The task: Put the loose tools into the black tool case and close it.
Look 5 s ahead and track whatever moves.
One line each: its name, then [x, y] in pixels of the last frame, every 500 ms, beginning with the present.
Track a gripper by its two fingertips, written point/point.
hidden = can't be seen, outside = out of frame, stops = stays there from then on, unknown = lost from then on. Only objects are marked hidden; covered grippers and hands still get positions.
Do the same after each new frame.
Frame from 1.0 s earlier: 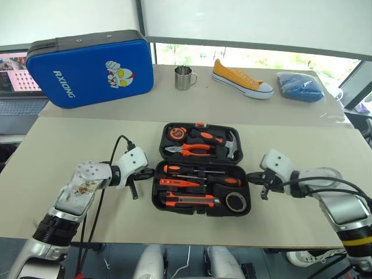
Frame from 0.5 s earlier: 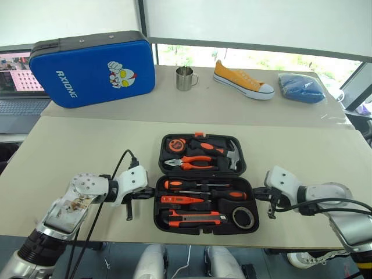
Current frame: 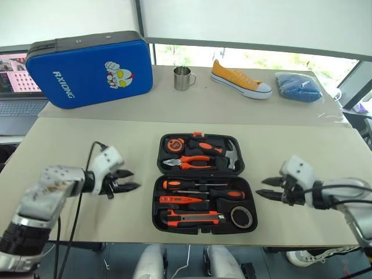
black tool case: [203, 185] [203, 185] [203, 184] [204, 177] [208, 160] [207, 164] [203, 176] [198, 188] [201, 185] [204, 182] [205, 182]
left gripper: [134, 173]/[141, 185] [165, 153]/[163, 157] [165, 158]/[163, 161] [165, 154]/[163, 157] [169, 143]/[166, 146] [164, 146]/[163, 149] [156, 152]/[159, 155] [120, 177]/[130, 194] [141, 170]/[143, 179] [160, 166]/[159, 169] [185, 167]/[184, 170]
right gripper: [262, 182]/[255, 192] [245, 149]/[238, 155] [236, 159]/[235, 162] [237, 155]/[238, 158] [244, 143]/[245, 146] [248, 150]/[246, 154] [251, 163]/[246, 166] [260, 219]/[257, 235] [244, 216]/[244, 222] [236, 198]/[237, 201] [247, 201]/[247, 203]

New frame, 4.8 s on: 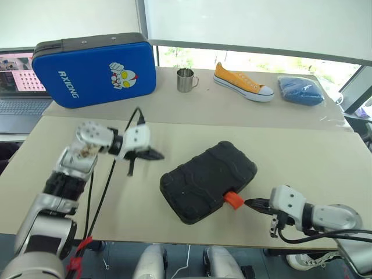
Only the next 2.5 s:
black tool case: [205, 182] [205, 182] [205, 182] [201, 178] [197, 174] [194, 171]
left gripper: [164, 156]/[163, 158] [216, 184]/[215, 187] [214, 183]/[213, 186] [215, 180]/[214, 183] [216, 176]/[214, 179] [218, 176]/[216, 178]
right gripper: [244, 201]/[245, 203] [251, 201]/[251, 203] [230, 199]/[231, 201] [226, 194]/[226, 196] [221, 189]/[222, 191] [218, 180]/[219, 183]

